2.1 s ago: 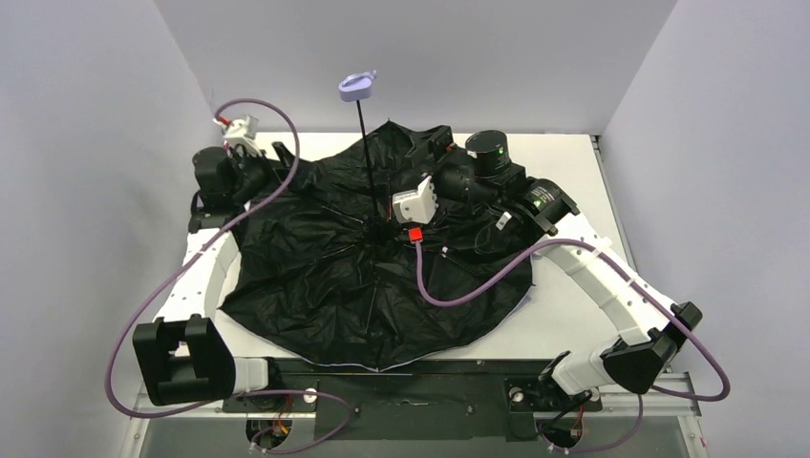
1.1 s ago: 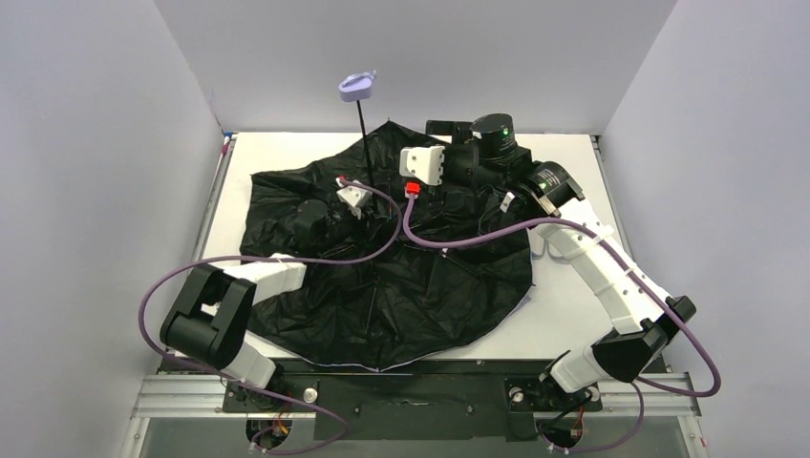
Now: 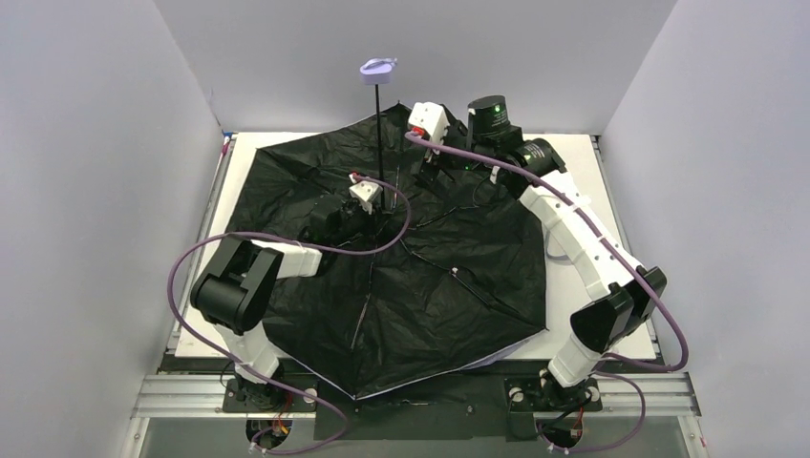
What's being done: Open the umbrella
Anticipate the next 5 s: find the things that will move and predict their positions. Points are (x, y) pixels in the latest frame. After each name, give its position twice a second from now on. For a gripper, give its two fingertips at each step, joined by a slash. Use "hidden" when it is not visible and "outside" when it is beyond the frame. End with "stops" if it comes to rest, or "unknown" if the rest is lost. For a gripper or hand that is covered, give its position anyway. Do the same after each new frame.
lavender umbrella with black lining: (389, 244) (390, 245) (384, 249) (383, 249) (382, 248) (387, 248) (379, 246) (357, 227) (328, 178) (299, 130) (312, 116)
robot's left gripper: (389, 211)/(392, 214) (391, 210)/(394, 213) (385, 214)/(393, 223) (377, 199)/(391, 212) (386, 210)/(388, 212) (390, 216)/(393, 218) (388, 215)/(389, 215) (384, 211)/(385, 212) (377, 176)/(378, 177) (366, 118)/(366, 118) (370, 112)/(370, 112)
robot's right gripper: (412, 182)/(427, 147) (422, 171)/(442, 143) (415, 169)/(436, 151) (400, 168)/(419, 148) (405, 166)/(425, 146) (412, 168)/(432, 150) (415, 172)/(435, 155) (445, 166)/(471, 161) (463, 159)/(486, 156) (467, 156)/(492, 148) (460, 201)/(482, 182)

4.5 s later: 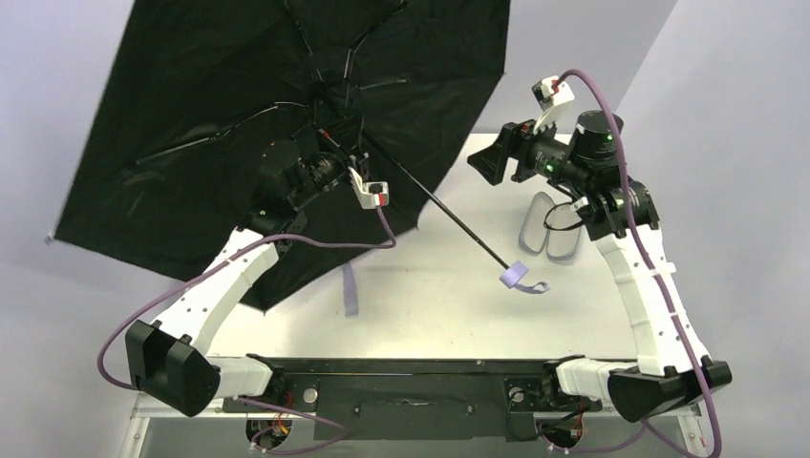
lavender umbrella with black lining: (297, 126) (313, 115) (321, 108) (317, 108) (315, 105) (321, 99) (331, 94) (336, 95) stops
robot's left gripper: (365, 116)/(365, 117) (370, 111)/(370, 112) (373, 109)/(373, 110) (363, 101)/(362, 102) (358, 101)/(358, 101) (360, 94)/(360, 95) (361, 87)/(360, 88) (358, 86)/(357, 88) (361, 87)/(360, 88) (362, 82)/(361, 84) (356, 77)/(355, 80)
robot's right gripper: (469, 157)/(494, 147) (458, 207)/(478, 189) (443, 247)/(457, 231) (452, 270)/(454, 268) (453, 270)/(453, 270) (454, 261)/(455, 261) (454, 257)/(455, 256) (454, 256)/(455, 255) (456, 256)/(457, 255) (455, 251)/(456, 250) (452, 245)/(452, 244)

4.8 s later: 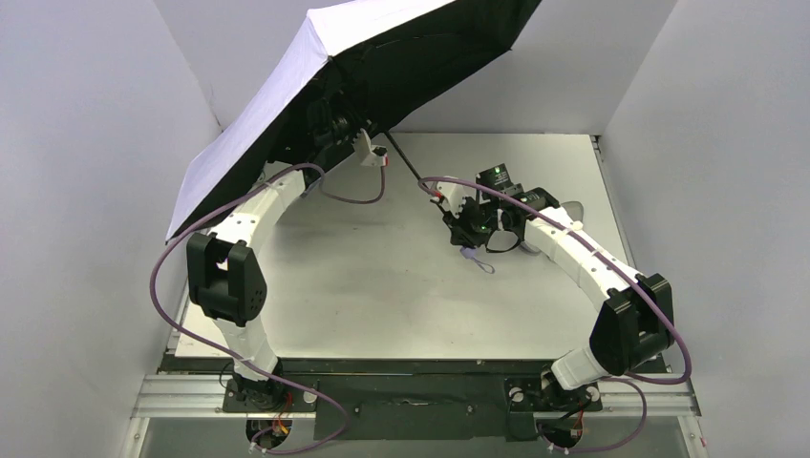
lavender umbrella with black lining: (339, 94) (338, 106) (337, 119) (337, 132) (337, 143) (341, 145) (356, 145) (374, 135) (445, 101) (503, 117) (552, 135)
robot's left gripper: (360, 78)/(359, 81) (353, 76)/(352, 78) (358, 84)/(357, 85) (359, 108)/(356, 114) (376, 135)/(371, 143) (382, 143)/(381, 144) (400, 152)/(399, 152) (409, 154)/(403, 159) (409, 165)/(395, 181) (377, 181)/(369, 204) (358, 191)/(356, 220)
robot's right gripper: (453, 247)/(454, 246) (450, 243)/(450, 241) (457, 255)/(458, 253) (462, 283)/(463, 281) (463, 288)/(463, 287) (462, 278)/(462, 278) (436, 259)/(441, 252) (414, 236)/(414, 236) (434, 212)/(434, 212) (484, 201)/(484, 202) (500, 216)/(502, 217)

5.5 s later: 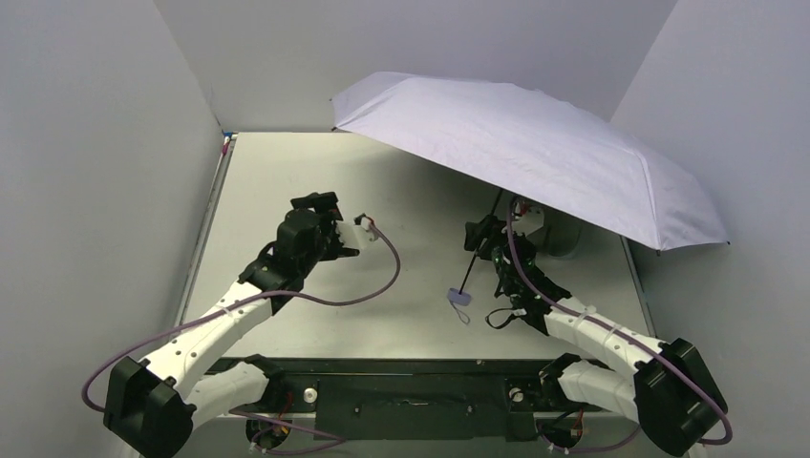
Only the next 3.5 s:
lavender umbrella with black lining: (527, 167) (527, 167) (524, 166) (506, 175) (493, 193) stops
robot's left gripper: (319, 195)/(334, 228) (311, 200)/(331, 232) (315, 196)/(335, 229) (317, 197)/(337, 230) (319, 199)/(337, 232) (315, 216)/(333, 249) (283, 213)/(311, 240) (247, 233)/(279, 252)
robot's right gripper: (469, 224)/(487, 227) (483, 211)/(511, 215) (481, 182)/(497, 186) (485, 185)/(485, 185) (473, 199)/(474, 199) (462, 221)/(480, 219) (486, 231)/(514, 220) (516, 242)/(547, 228)

